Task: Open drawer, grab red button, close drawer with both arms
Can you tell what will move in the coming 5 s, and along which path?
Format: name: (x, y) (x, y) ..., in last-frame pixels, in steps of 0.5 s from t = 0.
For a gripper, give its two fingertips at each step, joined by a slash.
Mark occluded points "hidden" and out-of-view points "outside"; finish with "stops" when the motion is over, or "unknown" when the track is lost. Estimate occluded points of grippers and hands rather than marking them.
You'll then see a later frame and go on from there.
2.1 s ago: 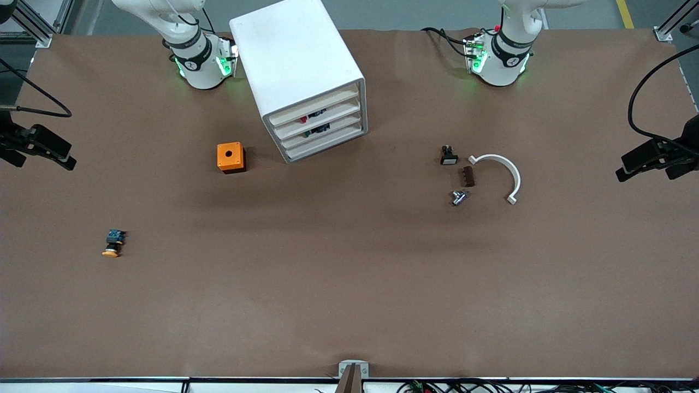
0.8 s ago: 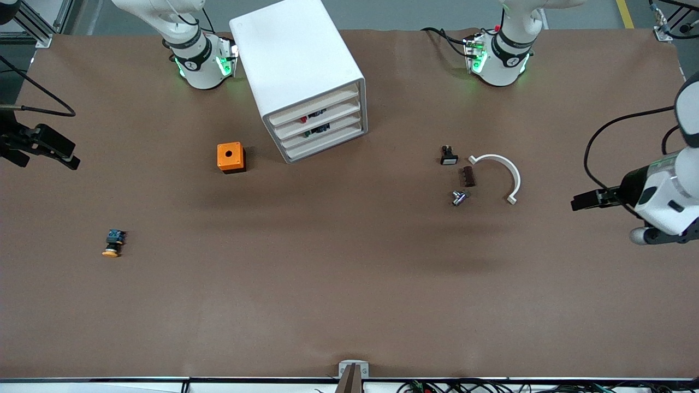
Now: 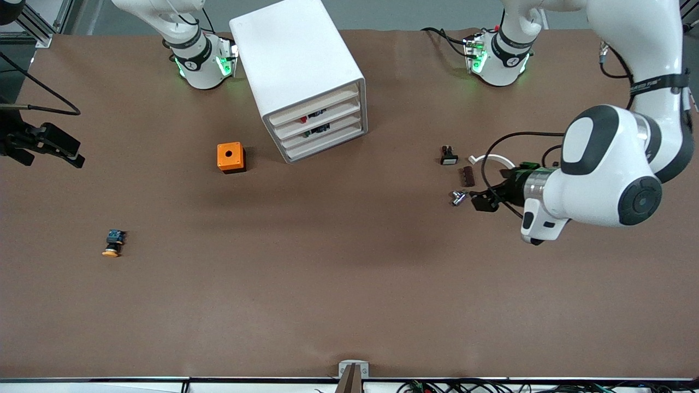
white drawer: (306, 91) (306, 91) (306, 91) (306, 91) (306, 91) (306, 91) (306, 91) (306, 91) (312, 106) (322, 127) (325, 134)
red push button: (312, 114) (312, 114) (312, 114) (312, 114) (312, 114) (312, 114) (312, 114) (312, 114) (317, 124) (327, 144) (331, 152)
robot's left gripper: (472, 195)/(500, 174) (434, 197)/(447, 164) (396, 180)/(400, 152) (365, 156)/(367, 132) (350, 129)/(351, 115) (342, 117)/(343, 105) (341, 108)/(341, 103) (341, 107)/(341, 104) (345, 120)/(345, 117) (357, 149)/(357, 145) (358, 157)/(358, 147)
robot's right gripper: (34, 162)/(81, 164) (36, 162)/(82, 164) (36, 162)/(83, 164) (36, 162)/(83, 164) (36, 162)/(83, 164) (37, 162)/(83, 164) (37, 161)/(83, 163) (36, 161)/(82, 163) (56, 155)/(99, 164) (114, 145)/(150, 163) (192, 130)/(218, 156)

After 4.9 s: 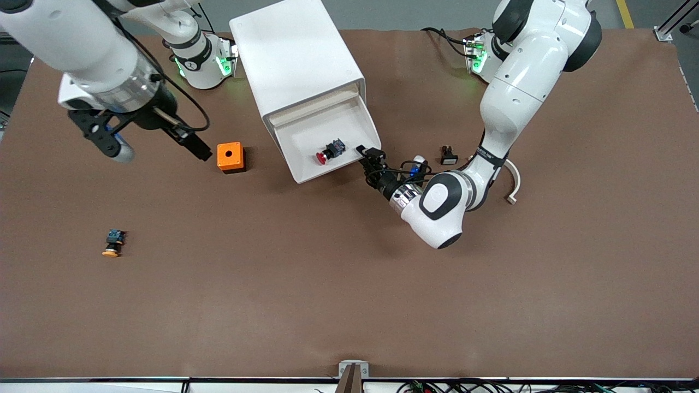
red push button: (331, 152) (331, 152) (331, 152) (331, 152) (331, 152) (330, 152) (329, 153) (306, 163) (270, 180) (214, 205) (163, 233)
robot's left gripper: (358, 155)/(358, 147) (362, 179)/(368, 154) (388, 197)/(402, 170) (407, 219)/(424, 193) (408, 235)/(428, 210) (399, 232)/(423, 209) (390, 230)/(416, 210) (386, 232)/(412, 212) (371, 226)/(398, 209) (346, 209)/(375, 195) (326, 192)/(355, 183)
robot's right gripper: (178, 131)/(206, 156) (243, 127)/(267, 154) (285, 129)/(307, 156) (302, 134)/(321, 159) (318, 137)/(337, 160) (321, 138)/(339, 160) (325, 146)/(333, 156) (313, 153)/(323, 163) (262, 171)/(275, 180) (200, 199)/(217, 203) (154, 230)/(171, 232)

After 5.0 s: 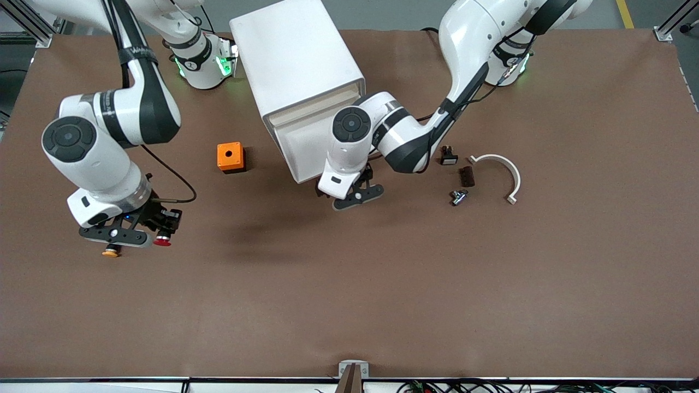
white drawer: (325, 134) (321, 124) (316, 114) (311, 102) (306, 91) stops
red push button: (164, 233) (154, 236) (144, 239) stops
robot's left gripper: (327, 194)/(356, 184) (314, 176)/(342, 167) (305, 161)/(332, 151) (297, 151)/(323, 138) (293, 145)/(317, 130) (292, 145)/(316, 129) (295, 152)/(317, 135) (321, 191)/(344, 171) (386, 198)/(415, 180) (487, 168)/(524, 158) (552, 170)/(591, 164)
robot's right gripper: (155, 229)/(172, 231) (144, 242)/(159, 244) (131, 242)/(144, 243) (130, 240)/(143, 242) (127, 240)/(149, 242) (122, 232)/(153, 235) (119, 204)/(152, 209) (87, 181)/(124, 187) (51, 172)/(94, 179) (38, 163)/(84, 169) (38, 161)/(85, 166)

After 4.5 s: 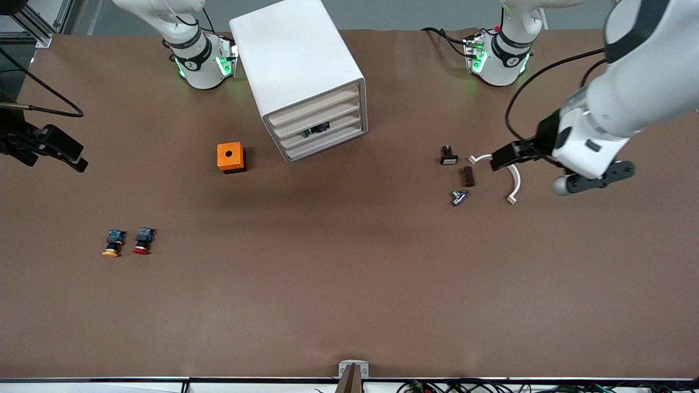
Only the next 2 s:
robot's left gripper: (493, 167)/(530, 157) (553, 170)/(593, 164) (583, 169)/(626, 166) (596, 166)/(641, 163) (607, 165)/(653, 161)
robot's right gripper: (38, 163)/(84, 168) (38, 161)/(85, 165) (42, 153)/(90, 157) (40, 148)/(88, 151) (42, 144)/(90, 147)

